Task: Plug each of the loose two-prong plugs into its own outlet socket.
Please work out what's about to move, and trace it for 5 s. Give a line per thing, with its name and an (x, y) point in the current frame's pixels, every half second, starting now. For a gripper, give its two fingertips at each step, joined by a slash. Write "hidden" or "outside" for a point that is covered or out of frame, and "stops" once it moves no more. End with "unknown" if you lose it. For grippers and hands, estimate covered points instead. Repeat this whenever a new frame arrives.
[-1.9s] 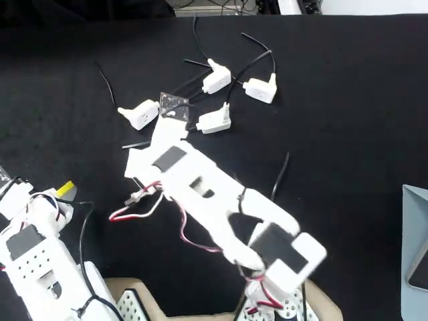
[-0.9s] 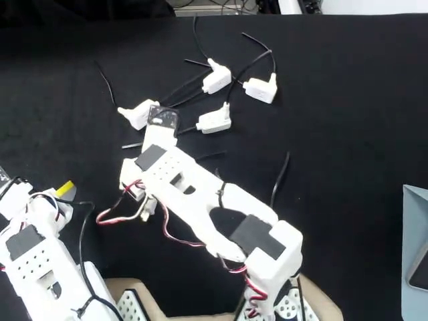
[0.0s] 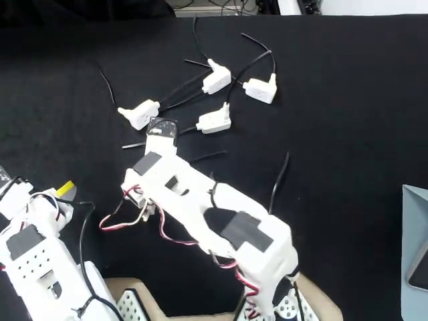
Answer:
white two-prong plug with black cord: hidden hidden hidden hidden (289, 121) (303, 133) (303, 133) (303, 133) (301, 135) (300, 136) (242, 148)
white outlet socket with black cord: hidden hidden hidden (260, 241) (260, 241) (260, 241) (264, 241) hidden hidden hidden (148, 203)
left gripper: (72, 182)/(48, 194) (72, 182)/(48, 194) (90, 180)/(62, 191) (139, 182)/(102, 188) (221, 205)/(177, 199) (262, 241)/(229, 223) (273, 245)/(249, 230) (258, 231)/(244, 224) (221, 212)/(206, 207) (185, 192)/(169, 191) (162, 178)/(140, 183)
right gripper: (154, 188)/(163, 193) (148, 179)/(157, 183) (187, 142)/(197, 145) (236, 120)/(247, 120) (281, 124)/(294, 125) (292, 134)/(307, 137) (292, 134)/(307, 137) (292, 134)/(307, 137) (290, 136)/(305, 139) (289, 137)/(304, 140) (233, 154)/(248, 154)

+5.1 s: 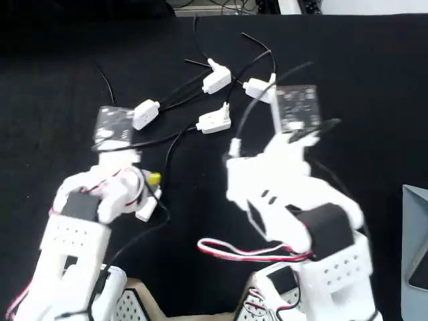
white two-prong plug with black cord: (235, 150) (202, 175) (185, 191) hidden hidden hidden (190, 178) hidden hidden hidden hidden
white outlet socket with black cord: (148, 203) (148, 203) (148, 203) (148, 203) (148, 203) (147, 202) (145, 201) (142, 199) (138, 198) (135, 197) hidden
left gripper: (159, 176)/(136, 182) (141, 171)/(110, 181) (144, 165)/(111, 180) (151, 172)/(122, 184) (159, 179)/(133, 187) (152, 188)/(130, 193) (145, 198)/(126, 199) (127, 199)/(108, 201) (99, 193)/(79, 200) (80, 189)/(59, 199) (78, 191)/(58, 200)
right gripper: (226, 156)/(240, 156) (196, 183)/(209, 178) (179, 200)/(190, 191) (173, 199)/(184, 190) (168, 199)/(178, 189) (175, 192)/(185, 184) (183, 186)/(193, 178) (176, 185)/(186, 177) (155, 190)/(165, 181) (140, 193)/(150, 184) (136, 193)/(145, 185)

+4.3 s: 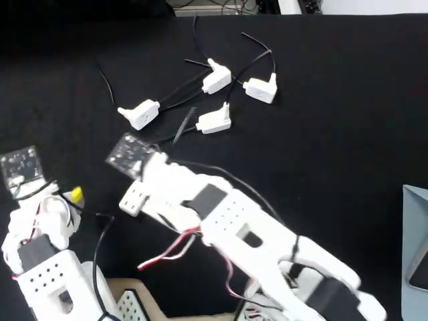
white two-prong plug with black cord: hidden hidden hidden hidden hidden hidden (159, 122) (159, 111) stops
white outlet socket with black cord: (135, 197) hidden hidden hidden hidden hidden (173, 120) stops
left gripper: (80, 189)/(59, 199) (78, 190)/(58, 200) (77, 192)/(57, 201) (75, 193)/(56, 202) (76, 194)/(57, 202) (76, 195)/(57, 203) (77, 195)/(58, 203) (76, 197)/(59, 202) (84, 187)/(72, 190) (87, 172)/(78, 178) (94, 174)/(86, 181)
right gripper: (142, 193)/(151, 184) (137, 193)/(146, 185) (133, 194)/(142, 185) (128, 195)/(137, 186) (137, 182)/(146, 174) (146, 170)/(155, 162) (163, 130)/(174, 123) (180, 140)/(194, 131) (215, 159)/(229, 152) (236, 170)/(248, 167) (238, 181)/(249, 180)

